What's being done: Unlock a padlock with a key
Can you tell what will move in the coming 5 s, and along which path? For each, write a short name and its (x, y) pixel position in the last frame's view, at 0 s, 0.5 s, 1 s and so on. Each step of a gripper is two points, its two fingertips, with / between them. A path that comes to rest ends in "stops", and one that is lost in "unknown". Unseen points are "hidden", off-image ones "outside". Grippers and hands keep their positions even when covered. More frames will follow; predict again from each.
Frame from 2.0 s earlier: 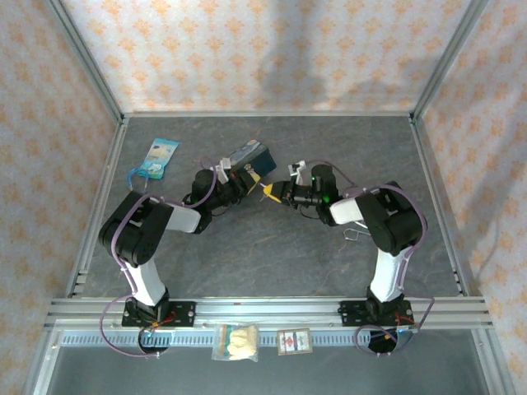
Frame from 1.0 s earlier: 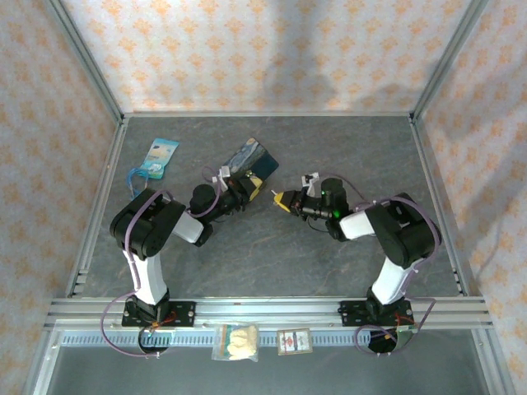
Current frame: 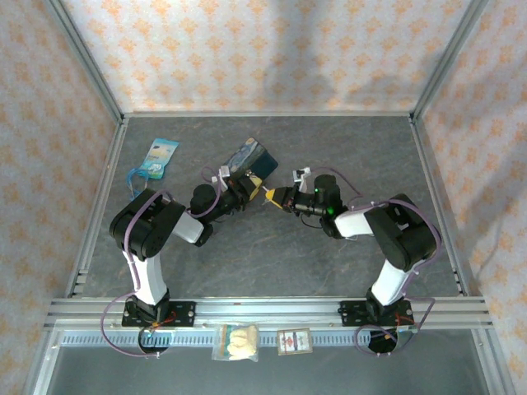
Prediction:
Starry Night tin box: (251, 163) (249, 161) (246, 161) (247, 161) (248, 161) (248, 161) (249, 162) (253, 165) (256, 167) (259, 172) (260, 171)
robot's right gripper: (265, 197)/(265, 197) (264, 197)/(264, 197) (263, 193)/(263, 193) (263, 193)/(263, 193) (260, 189)/(260, 189) (259, 188)/(259, 188) (260, 191)/(260, 191) (260, 188)/(260, 188) (263, 187)/(265, 187) (268, 185)/(271, 184) (271, 190)/(274, 189)

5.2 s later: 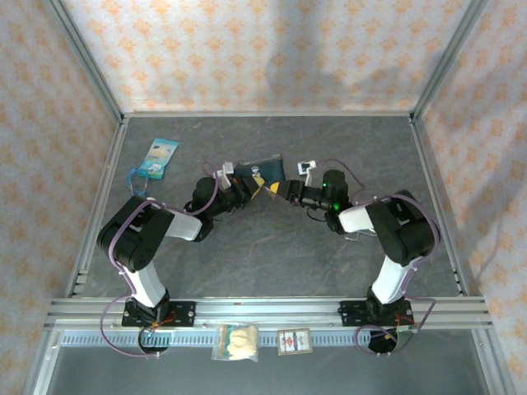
small black padlock: (259, 181) (259, 181) (259, 181) (259, 182) (259, 182) (258, 182) (257, 186) (257, 192) (258, 196) (258, 198) (258, 201)
small silver keys: (270, 192) (270, 192) (269, 192) (268, 192) (268, 191) (267, 190) (267, 193) (267, 198) (268, 202) (268, 205) (269, 208)
robot's left gripper: (267, 184)/(267, 184) (267, 184)/(267, 184) (267, 184)/(267, 184) (265, 186)/(265, 186) (266, 188)/(266, 188) (267, 186)/(267, 185) (266, 193)/(266, 193) (265, 194)/(265, 194) (265, 198)/(266, 198) (264, 199)/(265, 199) (247, 205)/(254, 198)
robot's right gripper: (270, 191)/(272, 190) (269, 195)/(271, 195) (268, 196)/(268, 196) (267, 196)/(267, 196) (264, 192)/(264, 192) (266, 190)/(266, 190) (266, 195)/(266, 195) (267, 195)/(267, 195) (274, 181)/(276, 185) (285, 187)/(290, 189) (269, 189)/(279, 187)

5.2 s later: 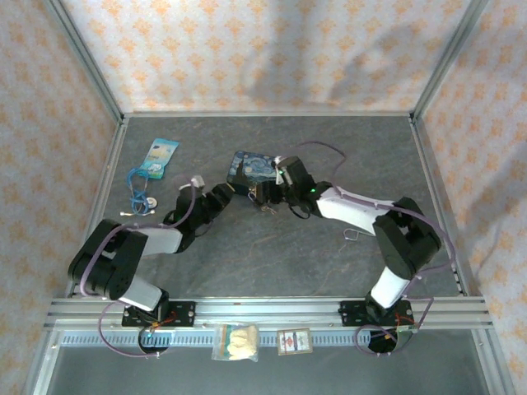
Starry Night tin box: (254, 174) (256, 174) (258, 171) (261, 168) (261, 167) (260, 166) (255, 164) (250, 162) (245, 160) stops
small black padlock: (258, 202) hidden hidden hidden hidden hidden hidden hidden (250, 185) stops
small silver keys: (269, 209) hidden hidden hidden hidden hidden hidden hidden (264, 193) stops
robot's left gripper: (229, 196)/(237, 189) (215, 187)/(221, 179) (214, 191)/(221, 182) (216, 186)/(221, 177) (221, 188)/(226, 180) (225, 187)/(228, 180) (224, 187)/(227, 180) (223, 189)/(226, 181) (232, 192)/(235, 188) (241, 186)/(245, 181) (245, 180)/(245, 180)
robot's right gripper: (256, 194)/(268, 190) (248, 206)/(260, 198) (255, 205)/(264, 198) (258, 201)/(261, 198) (261, 199)/(262, 197) (260, 196)/(260, 195) (256, 190)/(256, 189) (247, 186)/(247, 185) (245, 189)/(245, 188) (243, 191)/(244, 190) (242, 192)/(242, 191)

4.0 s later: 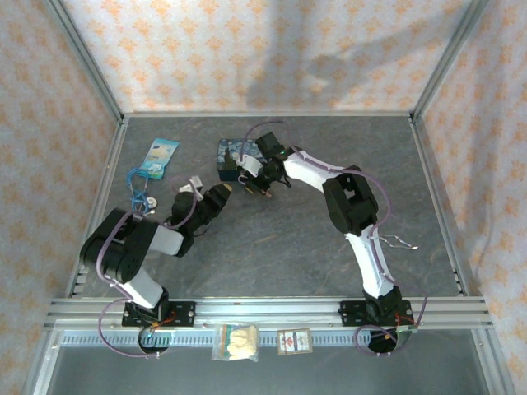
Starry Night tin box: (245, 160) (243, 161) (241, 162) (238, 163) (234, 166) (230, 168) (226, 169) stops
small black padlock: (250, 185) (249, 186) (247, 187) (244, 189) (239, 192) (235, 194) (228, 194) (220, 193) (224, 197) (236, 209) (244, 222)
small silver keys: (264, 193) (263, 194) (261, 194) (259, 195) (255, 196) (251, 197) (242, 198) (232, 197) (233, 202) (240, 218) (243, 235)
robot's left gripper: (232, 192)/(235, 188) (241, 186)/(245, 181) (245, 180)/(245, 180) (244, 182)/(244, 182) (237, 185)/(237, 185) (235, 186)/(235, 186) (225, 187)/(225, 187) (221, 184)/(221, 184) (224, 185)/(224, 185) (236, 202)/(236, 202) (249, 212)/(251, 211)
robot's right gripper: (245, 189)/(245, 188) (243, 191)/(244, 190) (242, 192)/(242, 191) (246, 201)/(250, 192) (249, 165)/(265, 158) (249, 162)/(266, 160) (260, 166)/(277, 166) (261, 162)/(279, 162) (267, 161)/(291, 158) (281, 168)/(309, 163) (291, 167)/(320, 163)

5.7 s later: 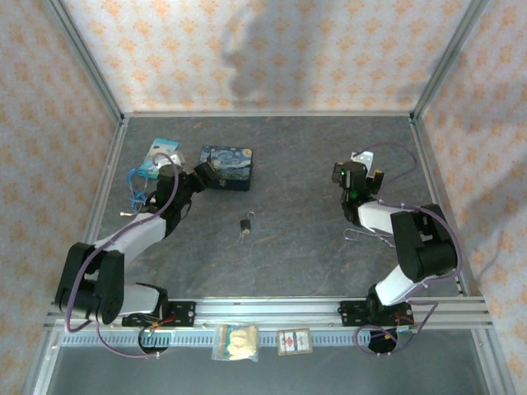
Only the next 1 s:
robot's left gripper: (196, 171)/(213, 165) (148, 180)/(173, 170) (148, 184)/(174, 177)
robot's right gripper: (341, 167)/(371, 167) (356, 184)/(385, 186) (356, 180)/(385, 183)

